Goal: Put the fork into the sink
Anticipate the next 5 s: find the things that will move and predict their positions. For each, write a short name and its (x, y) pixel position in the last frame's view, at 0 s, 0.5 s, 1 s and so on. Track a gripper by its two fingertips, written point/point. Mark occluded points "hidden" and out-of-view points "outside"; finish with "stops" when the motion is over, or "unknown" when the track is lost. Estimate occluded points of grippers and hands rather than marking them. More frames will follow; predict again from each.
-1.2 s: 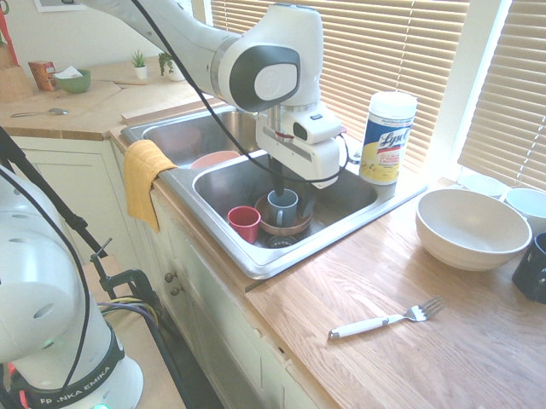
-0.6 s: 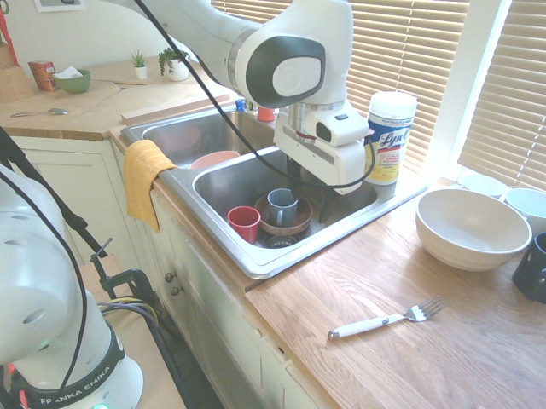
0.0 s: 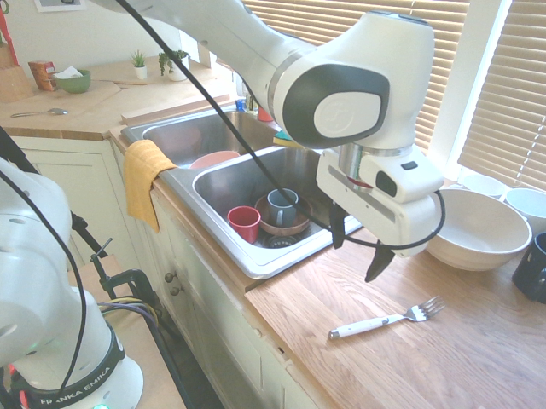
white-handled fork: (387, 320) (387, 320) (387, 320) (387, 320) (388, 309) (371, 254) (325, 204) (299, 214) (298, 240) hidden hidden
gripper: (372, 277)/(341, 246) (383, 331)/(352, 293) (385, 342)/(354, 302) (379, 336)/(361, 311) (376, 329)/(367, 318) (363, 253)/(362, 252) (314, 200)/(314, 199) (296, 214)/(295, 213) (294, 242)/(294, 241) (290, 257)/(289, 256) (292, 258)/(288, 255)

